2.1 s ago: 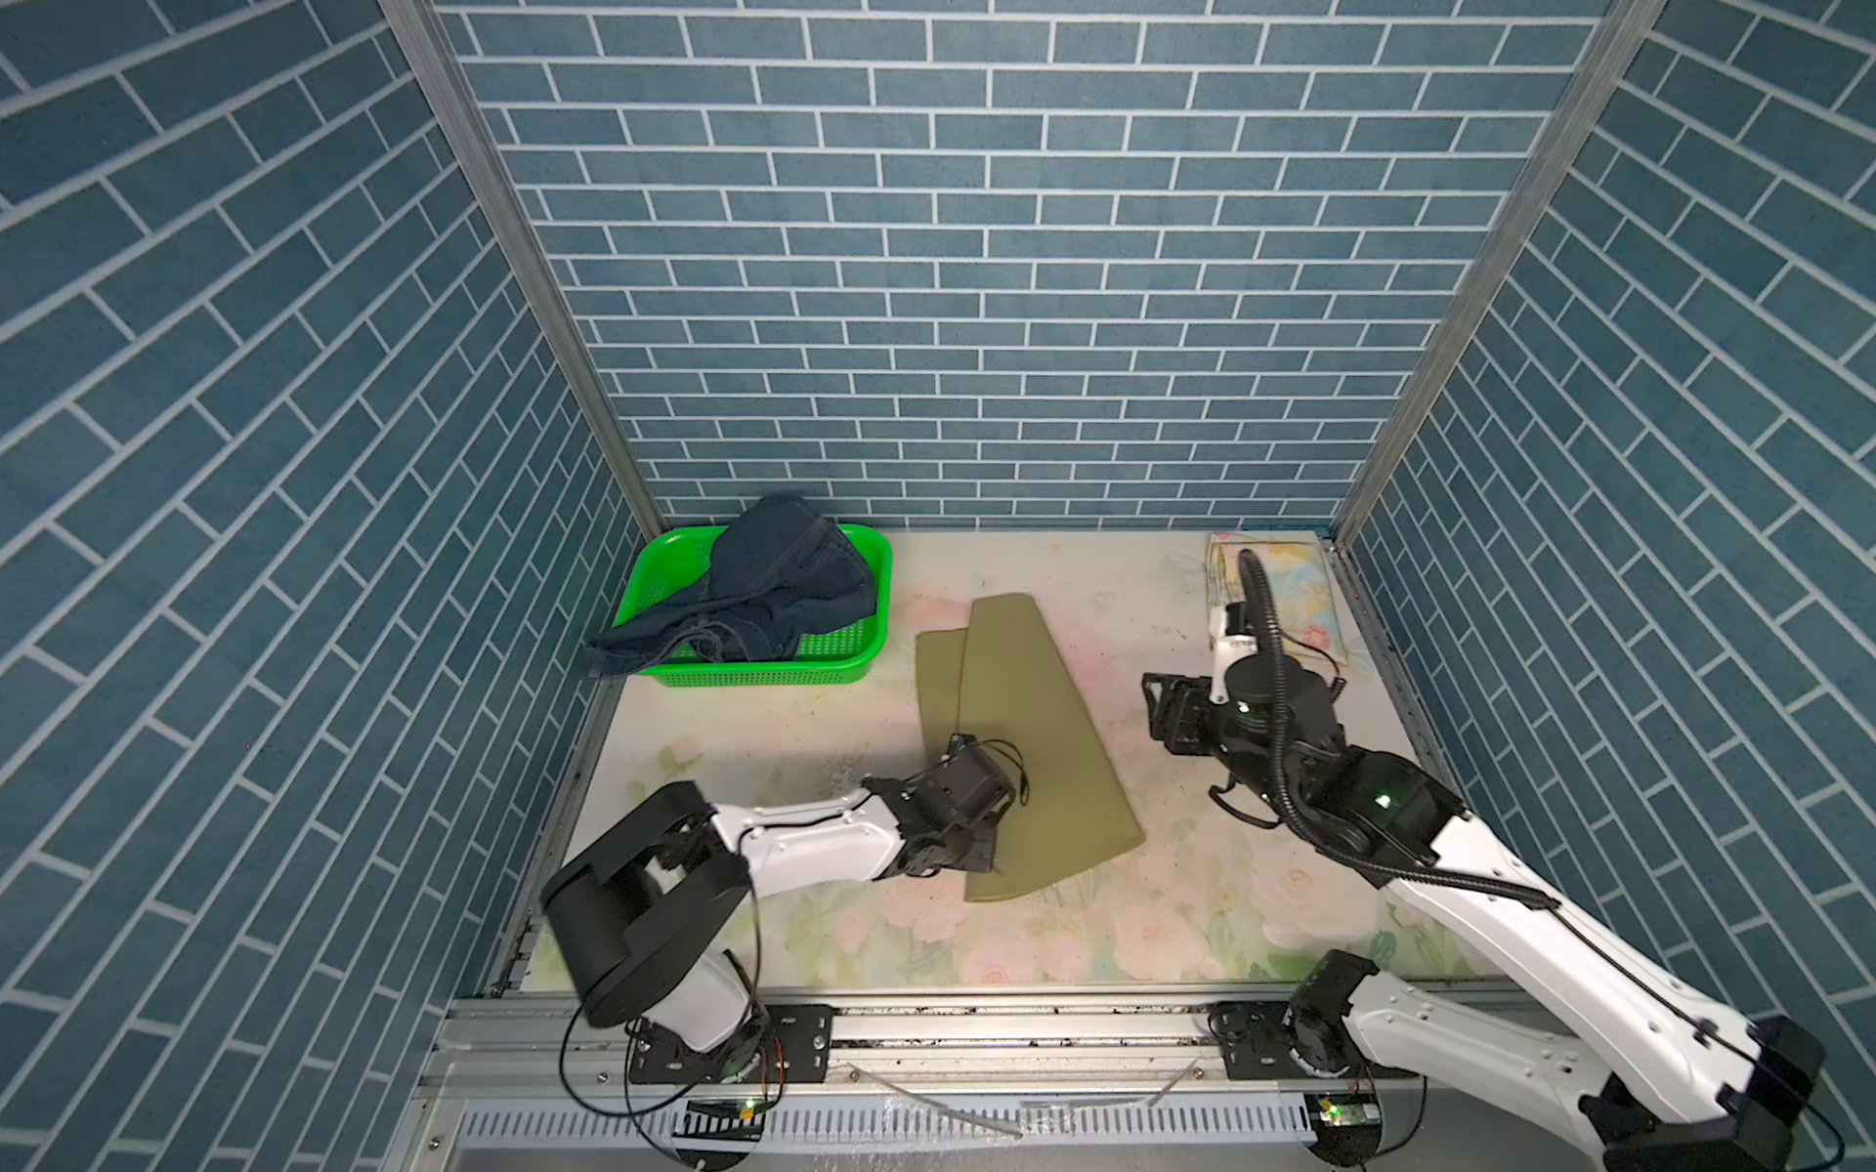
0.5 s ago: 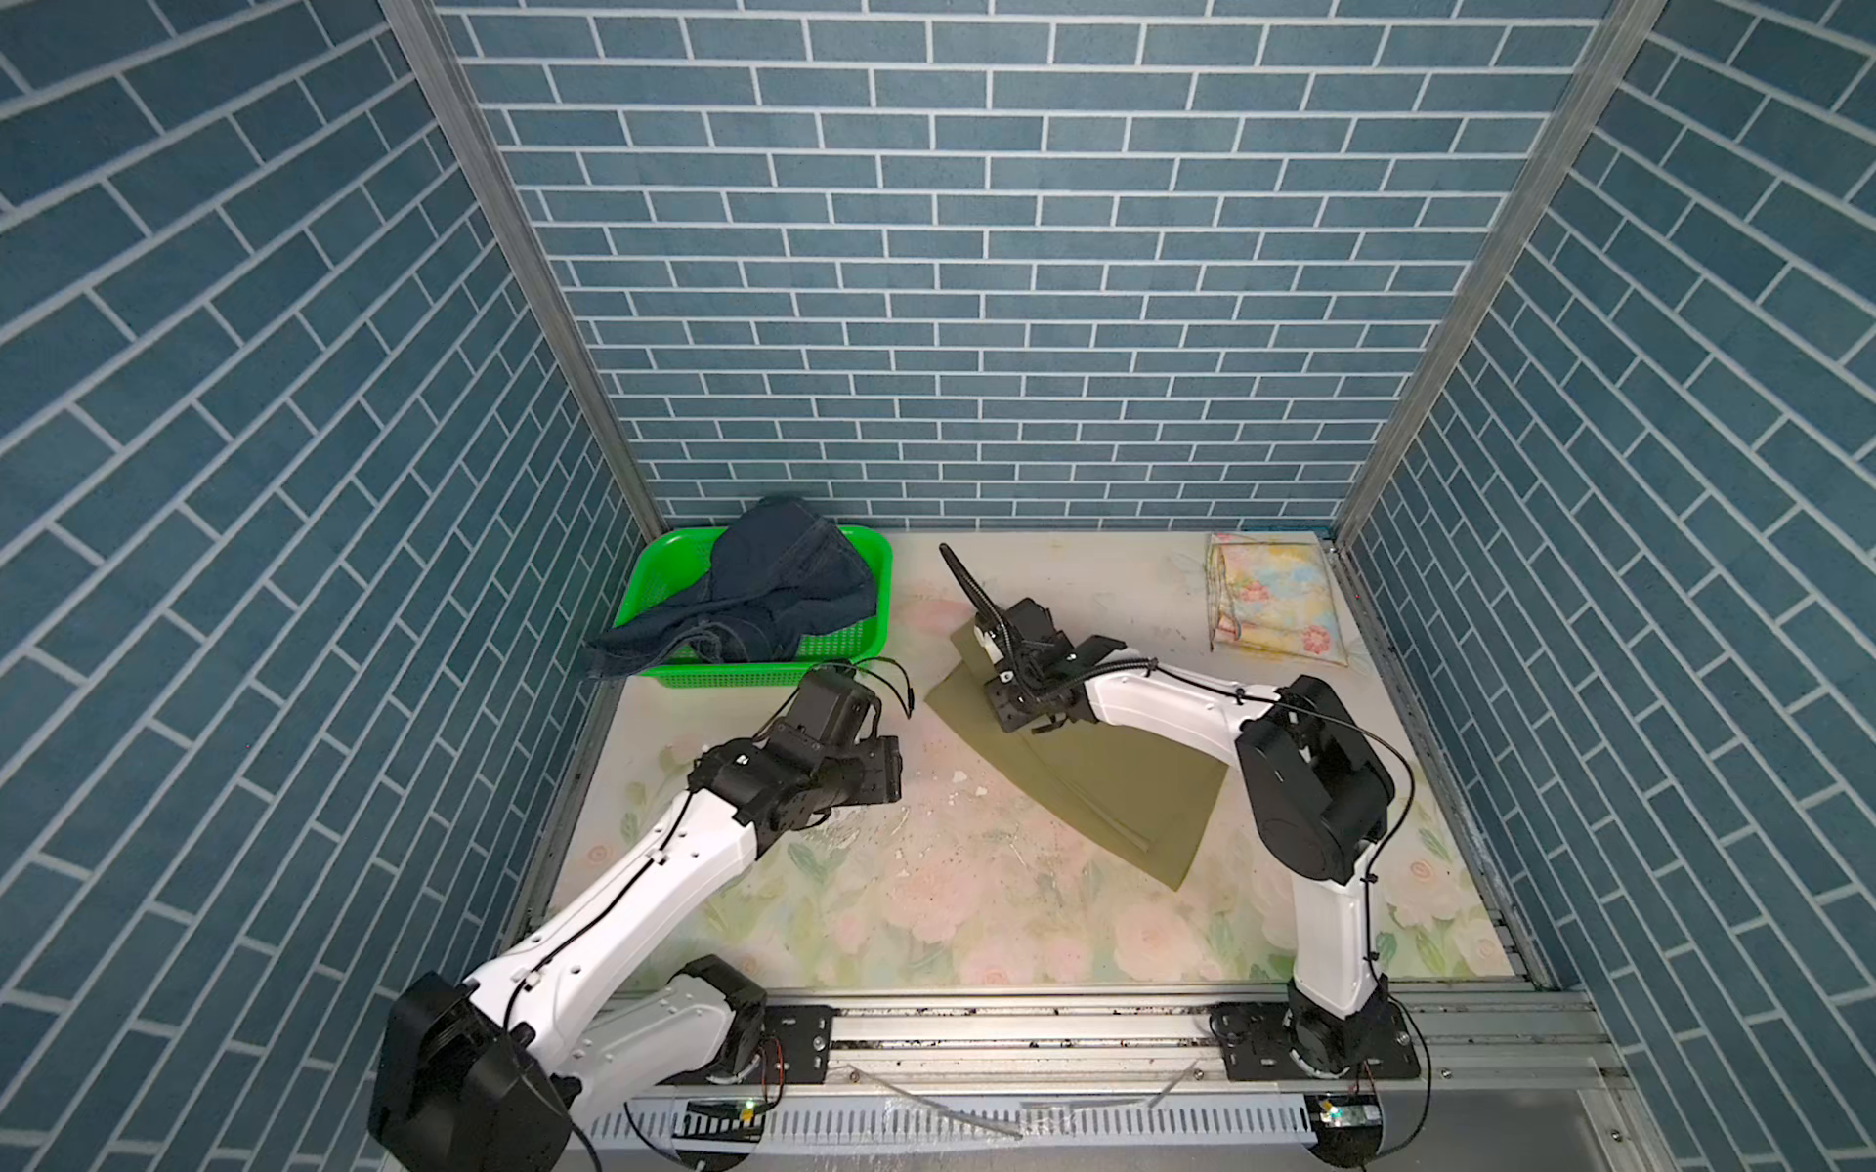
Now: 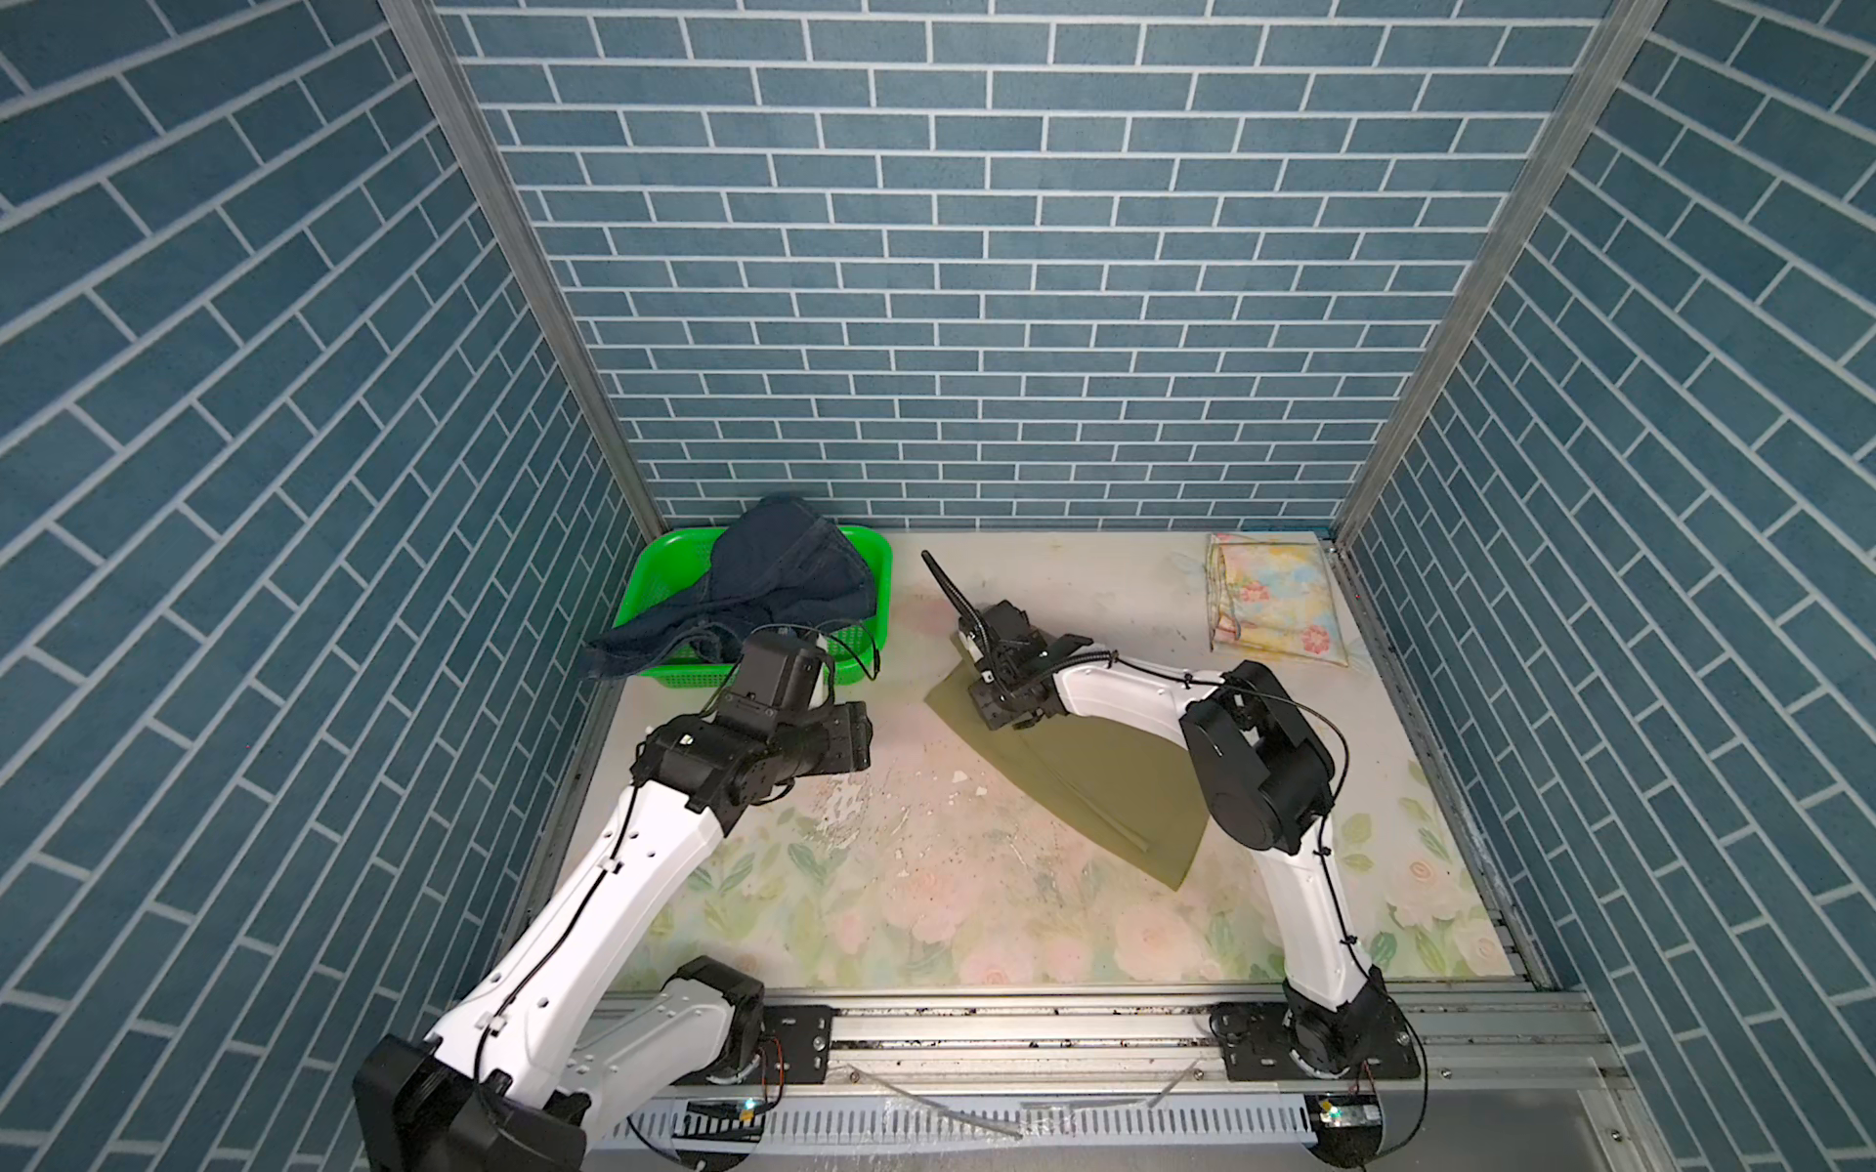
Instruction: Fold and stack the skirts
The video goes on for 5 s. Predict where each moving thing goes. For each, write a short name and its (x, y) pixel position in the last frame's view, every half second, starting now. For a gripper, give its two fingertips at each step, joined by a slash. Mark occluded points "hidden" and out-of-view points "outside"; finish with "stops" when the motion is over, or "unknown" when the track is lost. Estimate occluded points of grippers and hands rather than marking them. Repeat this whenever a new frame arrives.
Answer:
robot's left gripper: (814, 735)/(870, 730) (800, 732)/(859, 729) (796, 740)/(853, 734) (796, 741)/(853, 736) (803, 742)/(859, 735) (909, 742)/(967, 753) (939, 692)/(994, 706) (917, 672)/(974, 682) (905, 702)/(961, 711) (912, 729)/(963, 737) (908, 729)/(958, 735)
robot's right gripper: (990, 697)/(997, 693) (994, 683)/(995, 683) (1009, 684)/(1010, 683) (997, 710)/(998, 709) (989, 740)/(1013, 726) (1114, 747)/(1154, 749) (1200, 784)/(1234, 804) (1195, 732)/(1207, 741) (1180, 633)/(1210, 648) (1181, 740)/(1206, 752) (1161, 763)/(1171, 768)

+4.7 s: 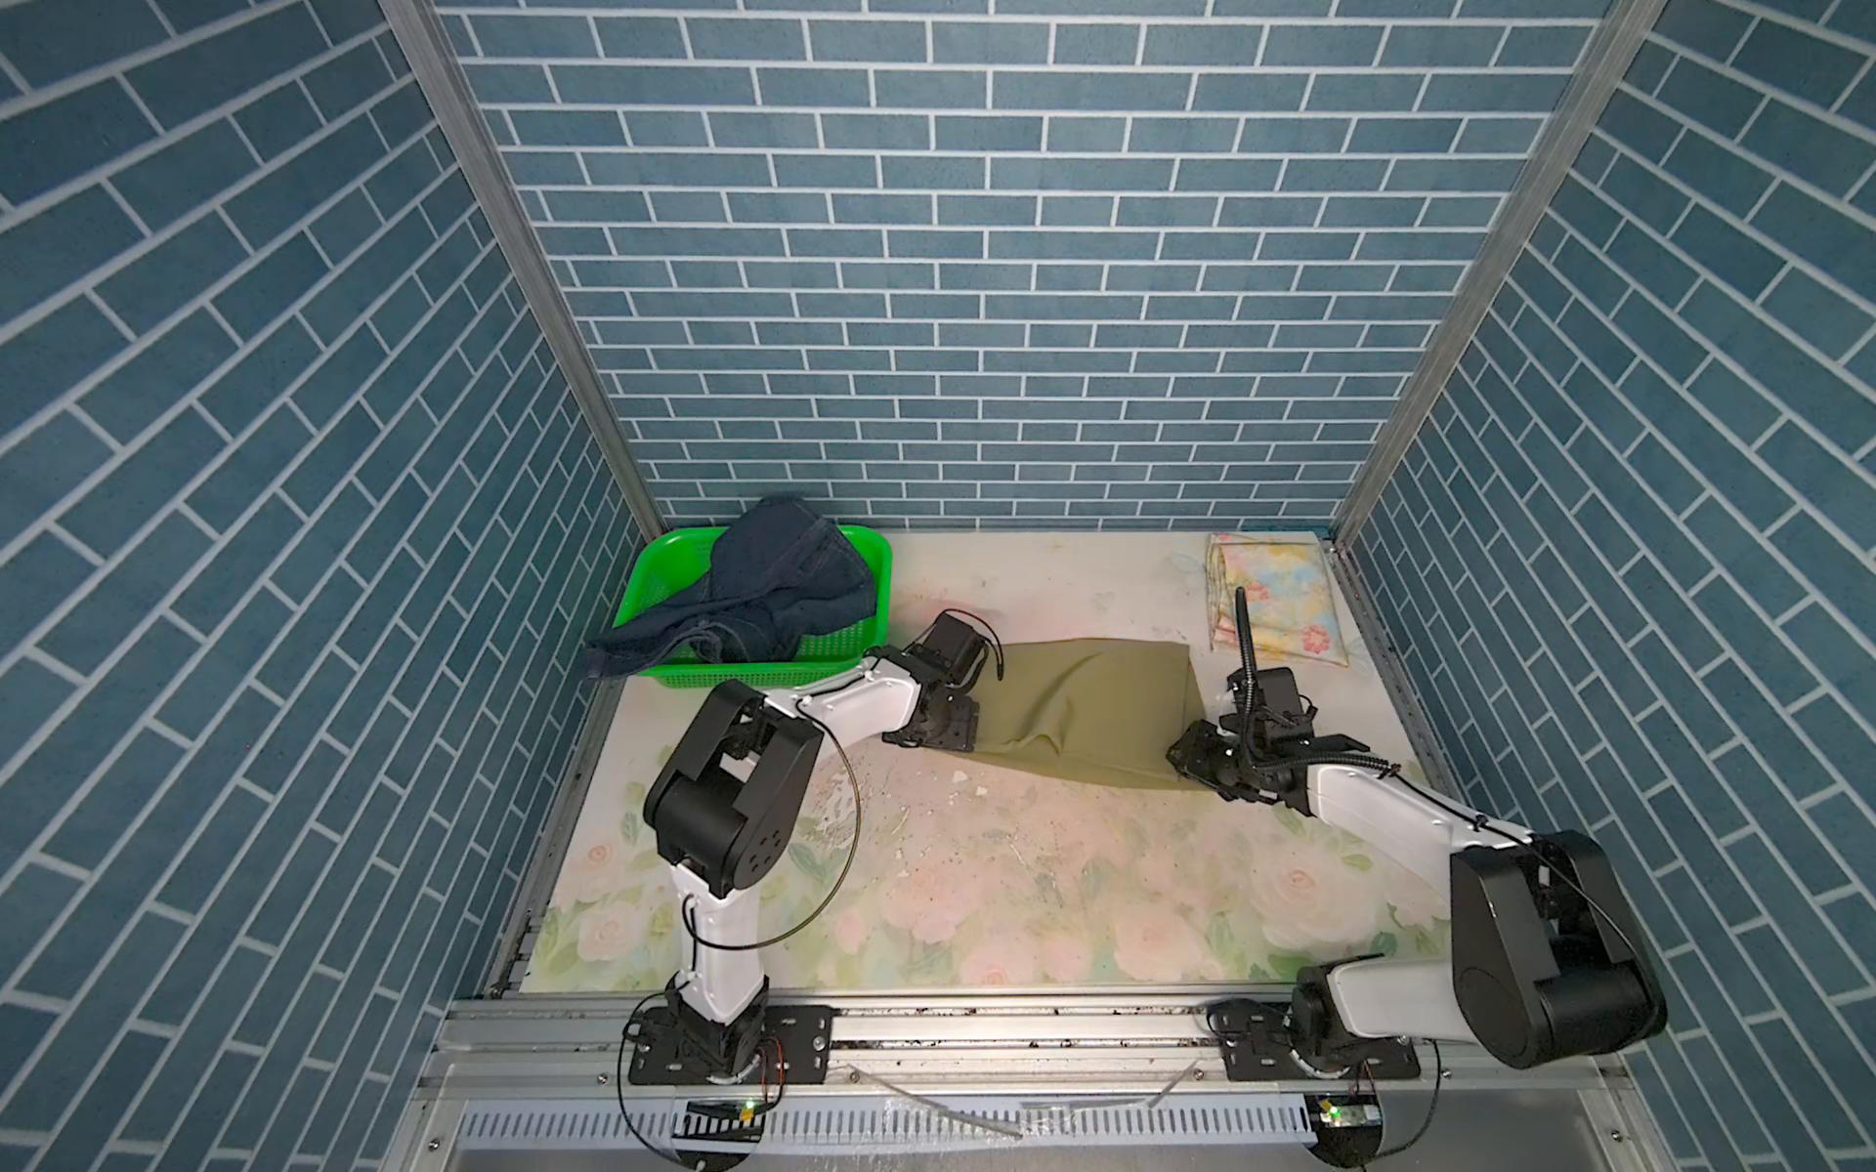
olive green skirt: (1082, 709) (1082, 709) (1084, 713) (1085, 715) (1085, 715) (1085, 715) (1077, 721) (1048, 744) (1029, 759) (1030, 757) (1015, 762)
robot's left gripper: (912, 729)/(962, 735) (908, 731)/(957, 736) (908, 730)/(958, 736) (906, 733)/(957, 737) (906, 723)/(960, 725) (905, 732)/(953, 726) (935, 728)/(937, 728) (887, 802)/(891, 801) (823, 818)/(878, 805) (860, 780)/(900, 770) (878, 766)/(881, 765)
robot's right gripper: (1169, 754)/(1191, 765) (1165, 767)/(1166, 768) (1211, 767)/(1211, 768) (1208, 772)/(1247, 789) (1201, 765)/(1240, 785) (1196, 756)/(1233, 775) (1204, 744)/(1240, 762) (1183, 764)/(1220, 778) (1161, 767)/(1197, 779) stops

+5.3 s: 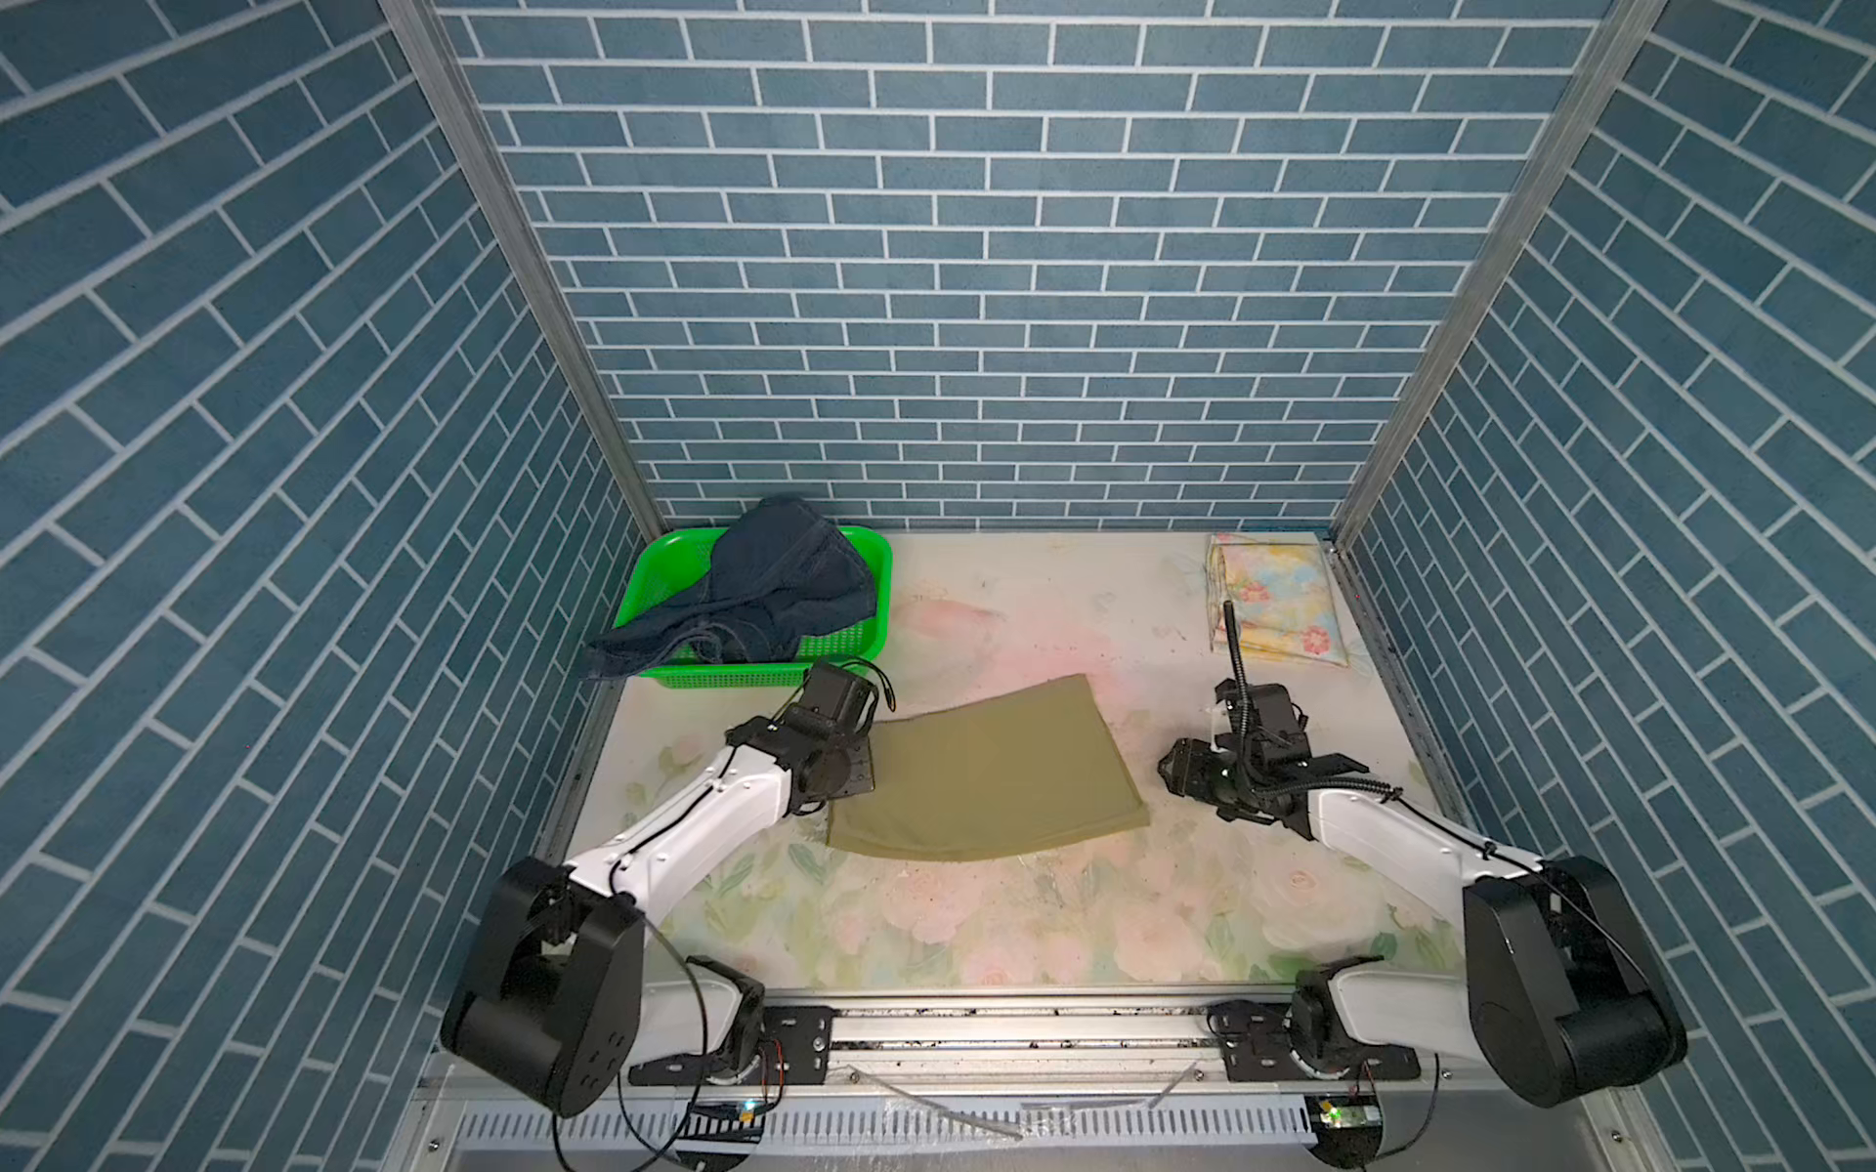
olive green skirt: (991, 776) (994, 765) (1009, 769) (1018, 769) (1020, 768) (1020, 768) (1020, 768) (1019, 768) (1016, 767) (1027, 765) (1034, 765)
robot's left gripper: (841, 772)/(844, 771) (915, 694)/(918, 695) (1034, 726)/(1037, 727) (1063, 741)/(1081, 747) (1037, 679)/(1100, 690) (934, 721)/(996, 733) (928, 676)/(1001, 704) (900, 681)/(972, 702) (884, 664)/(957, 678) stops
robot's right gripper: (1159, 767)/(1194, 778) (1147, 762)/(1179, 773) (1150, 764)/(1182, 778) (1166, 757)/(1197, 772) (1162, 756)/(1193, 769) (1086, 777)/(1115, 782) (1061, 784)/(1091, 790) (1054, 803)/(1068, 807) (1053, 775)/(1055, 775) (1067, 767)/(1069, 768) (1080, 776)/(1082, 777)

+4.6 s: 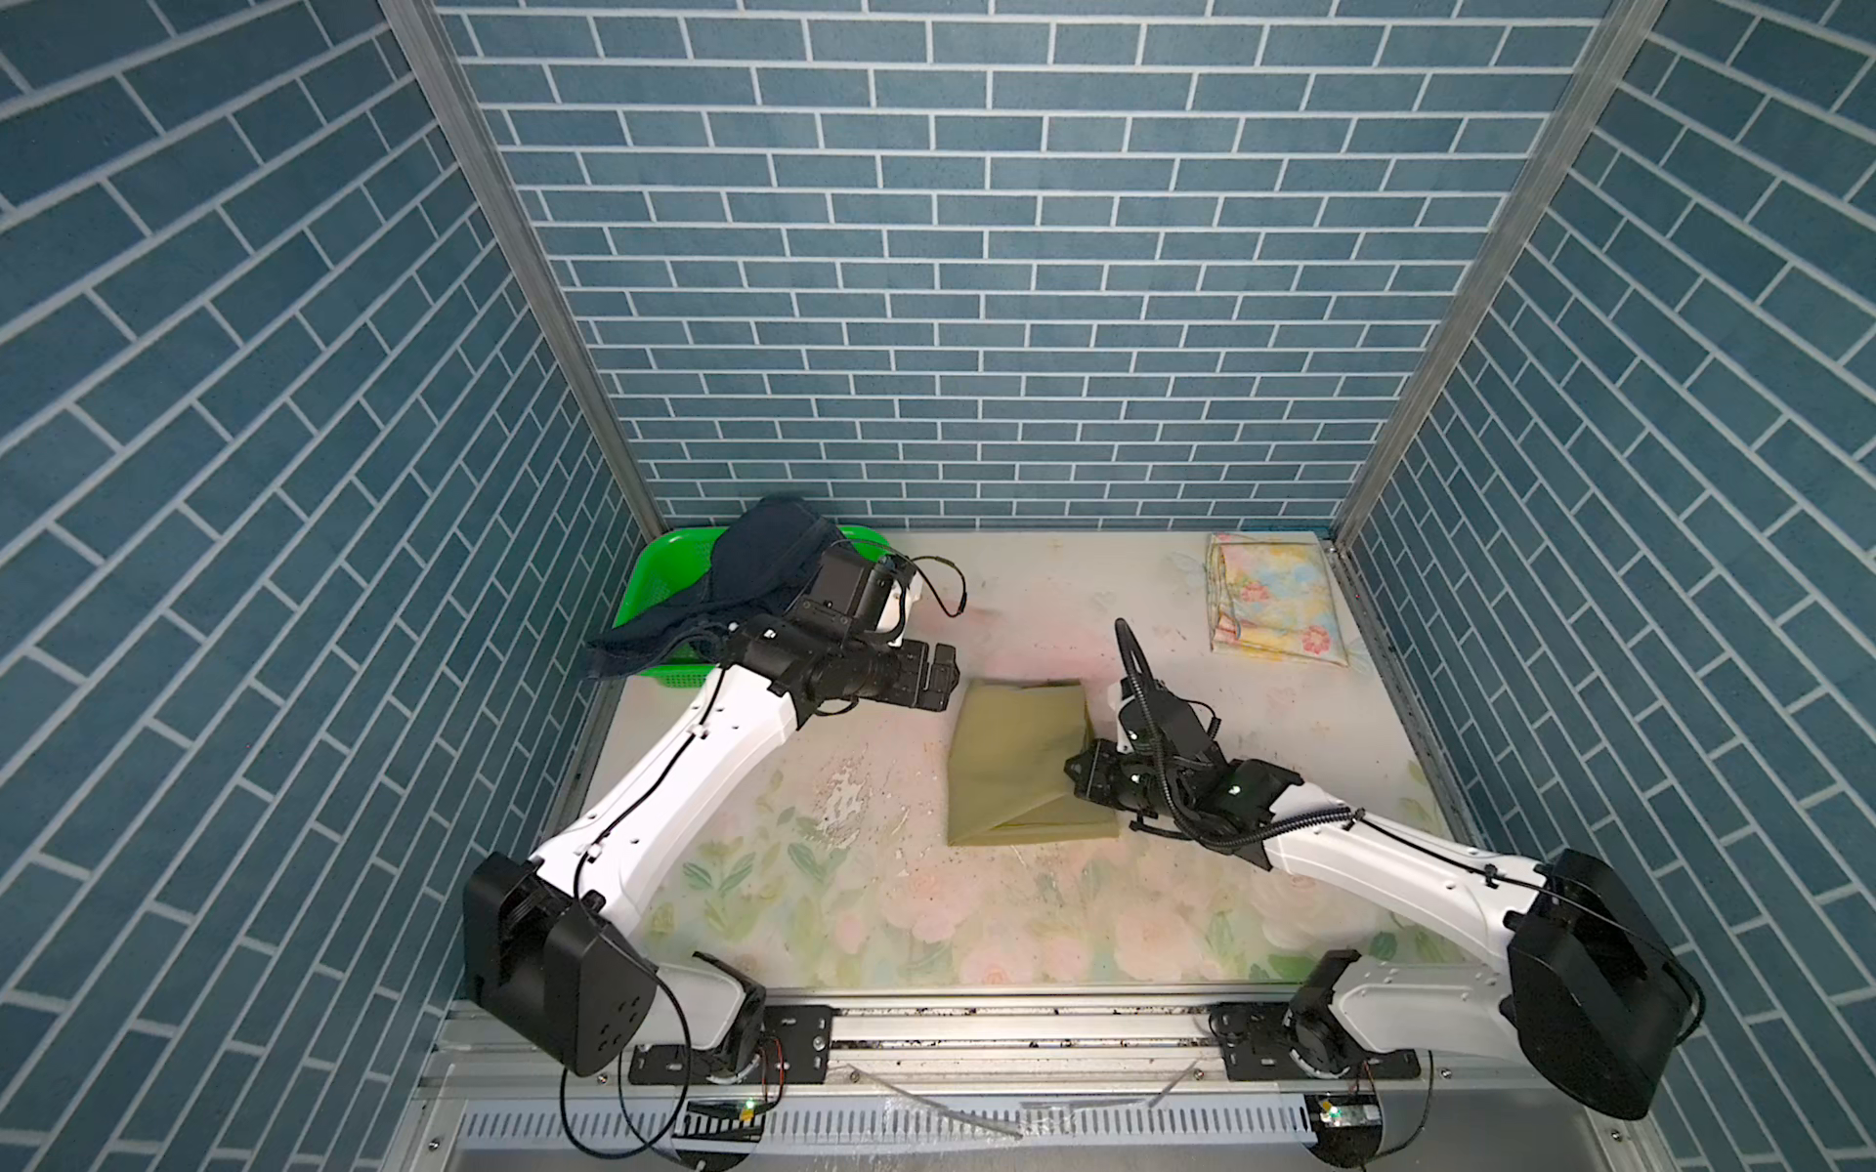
robot's left gripper: (884, 666)/(956, 678) (886, 668)/(958, 679) (888, 674)/(960, 684) (930, 690)/(995, 719) (961, 666)/(1016, 702) (921, 696)/(977, 716) (915, 704)/(977, 715) stops
robot's right gripper: (1068, 767)/(1070, 768) (1082, 779)/(1084, 780) (1081, 810)/(1086, 811) (1127, 737)/(1164, 749) (1116, 749)/(1149, 761) (1109, 755)/(1141, 764) (1072, 743)/(1102, 750) (1054, 735)/(1084, 741) (1043, 728)/(1075, 730) (1032, 737)/(1062, 738) (1021, 738)/(1039, 741)

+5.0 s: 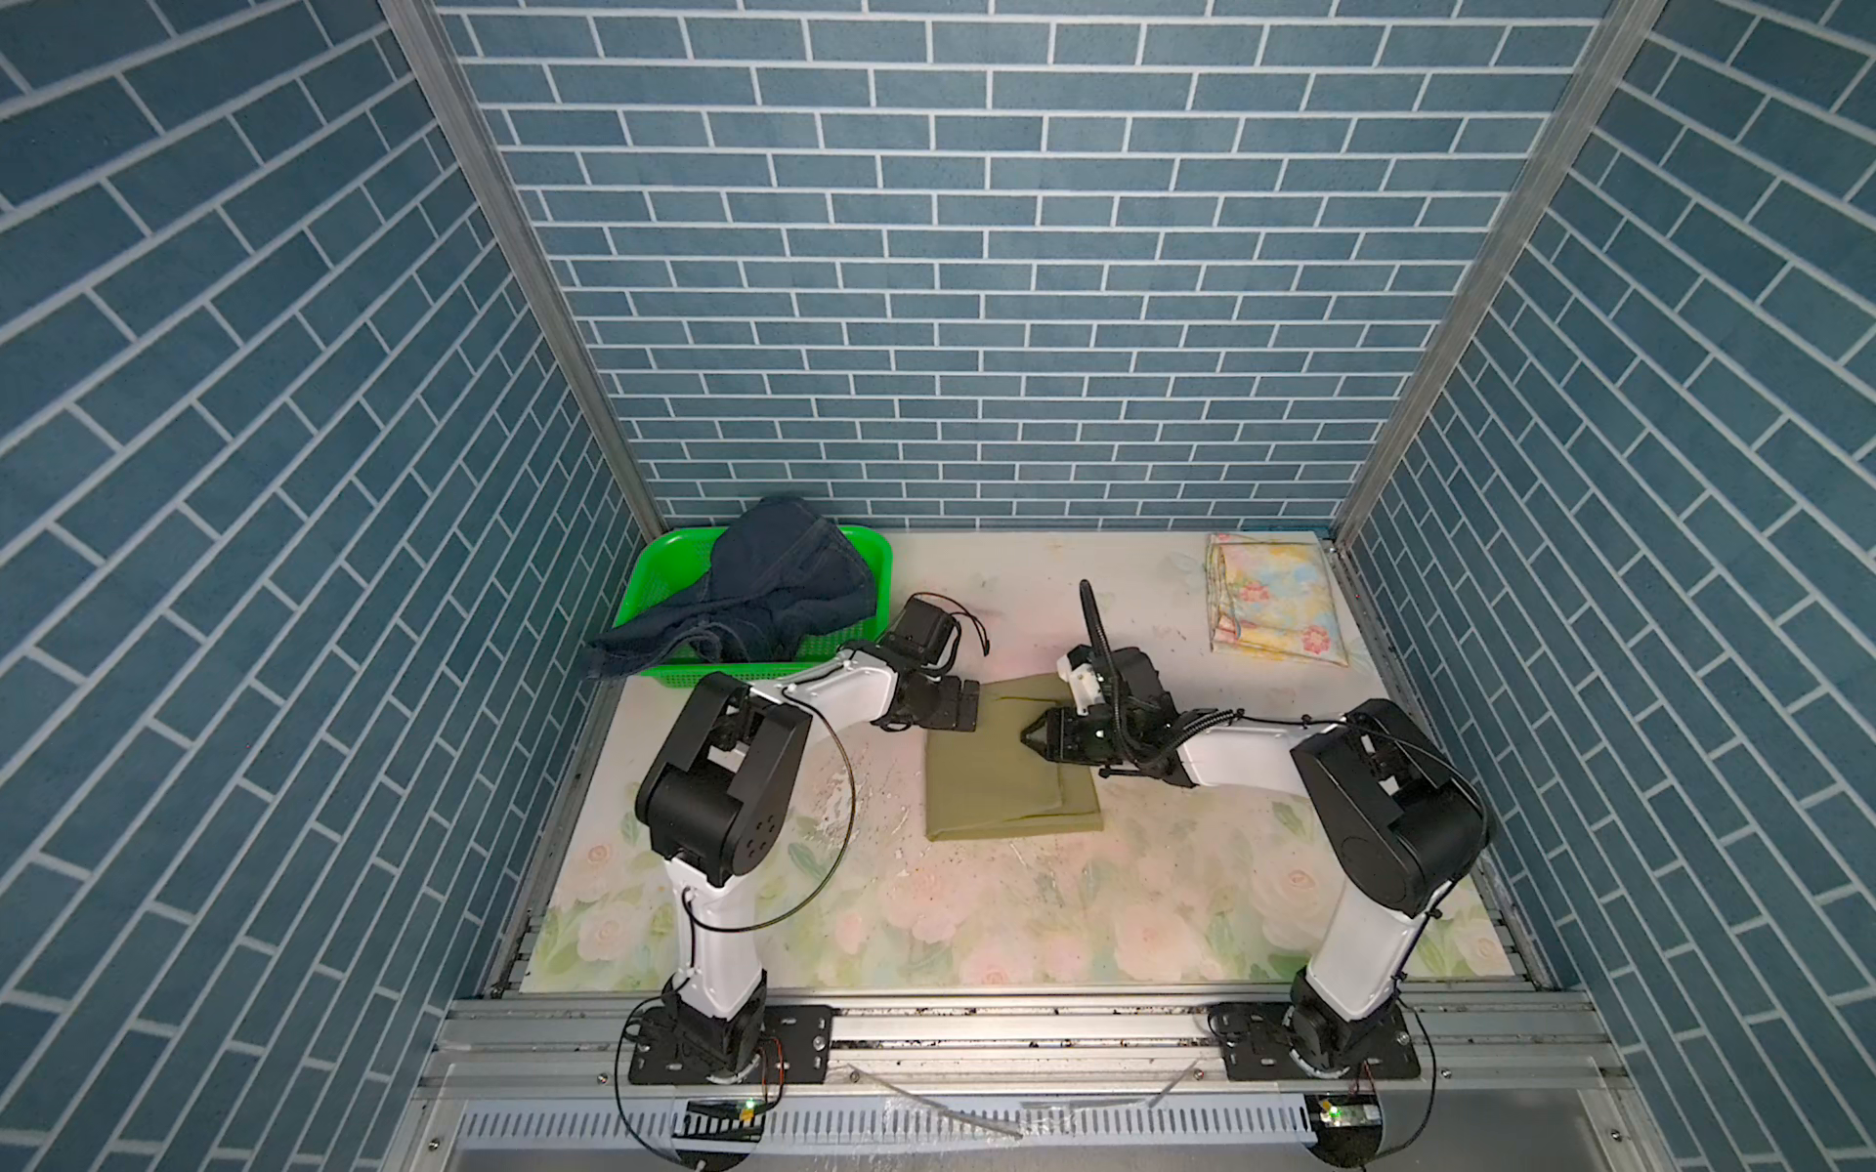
robot's left gripper: (906, 709)/(970, 713) (906, 694)/(971, 697) (896, 669)/(965, 672) (895, 679)/(963, 680) (894, 680)/(962, 682) (906, 684)/(975, 688) (971, 698)/(1022, 706) (978, 689)/(1016, 691) (940, 692)/(984, 691) (937, 684)/(995, 688) (953, 698)/(1009, 707)
robot's right gripper: (1021, 738)/(1042, 741) (1025, 727)/(1026, 727) (1037, 705)/(1038, 705) (1060, 730)/(1061, 730) (1080, 733)/(1082, 734) (1077, 740)/(1078, 740) (1074, 740)/(1076, 740) (1072, 737)/(1074, 737) (1070, 735)/(1072, 735) (1066, 734)/(1077, 735) (1070, 718)/(1103, 722)

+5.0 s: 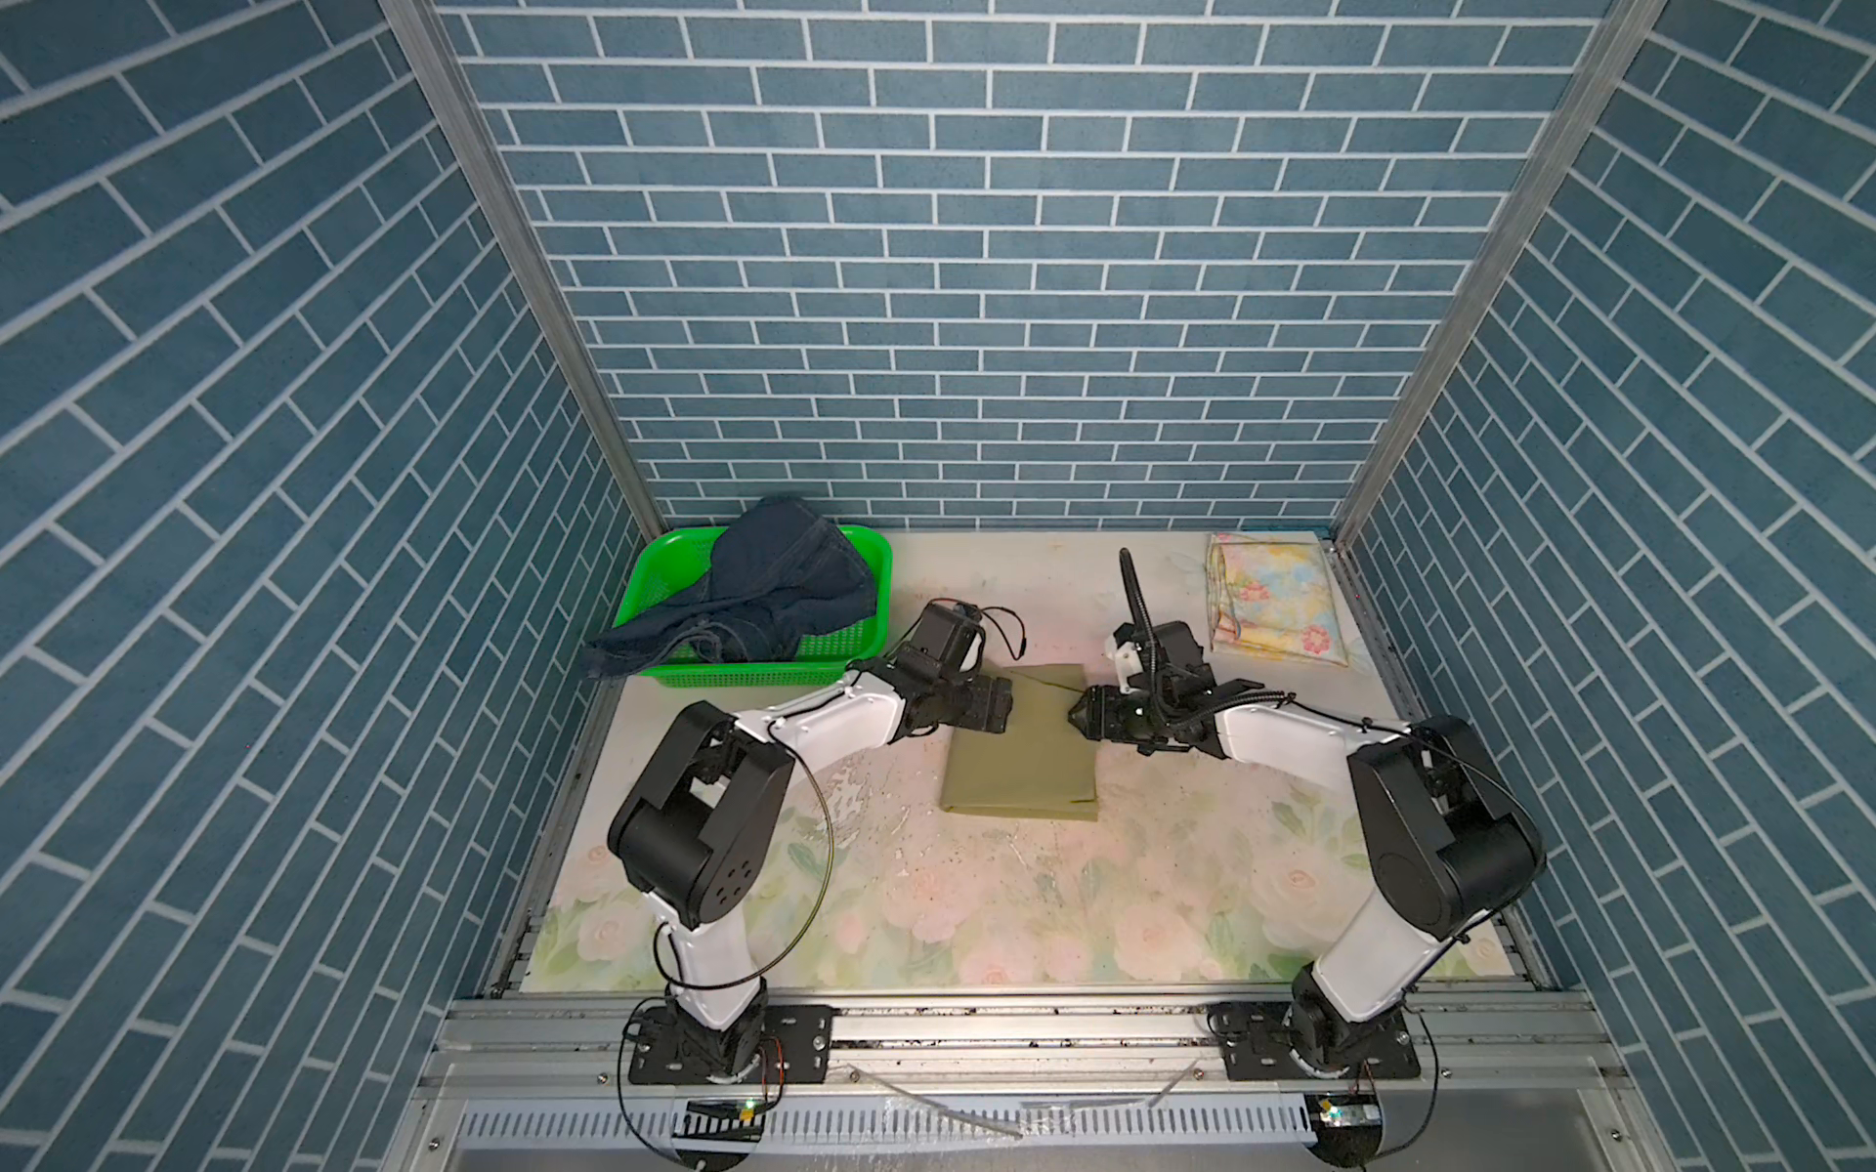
olive green skirt: (1023, 741) (1023, 741) (1018, 739) (1013, 736) (1002, 740) (1020, 742) (1101, 664) (1167, 605) (1209, 578) (1242, 577) (1254, 598)
robot's left gripper: (954, 695)/(1011, 705) (986, 677)/(1036, 690) (981, 687)/(1025, 695) (976, 684)/(1016, 689) (975, 683)/(1014, 687) (968, 638)/(1022, 642) (952, 644)/(1007, 645) (961, 656)/(1015, 656) (971, 659)/(1023, 658) stops
robot's right gripper: (1071, 717)/(1104, 721) (1080, 701)/(1115, 708) (1067, 707)/(1104, 711) (1045, 686)/(1076, 687) (1043, 698)/(1047, 698) (1062, 689)/(1065, 689) (1125, 600)/(1129, 600) (1198, 539)/(1203, 540) (1229, 496)/(1234, 498) (1286, 490)/(1289, 493) (1337, 580)/(1344, 588)

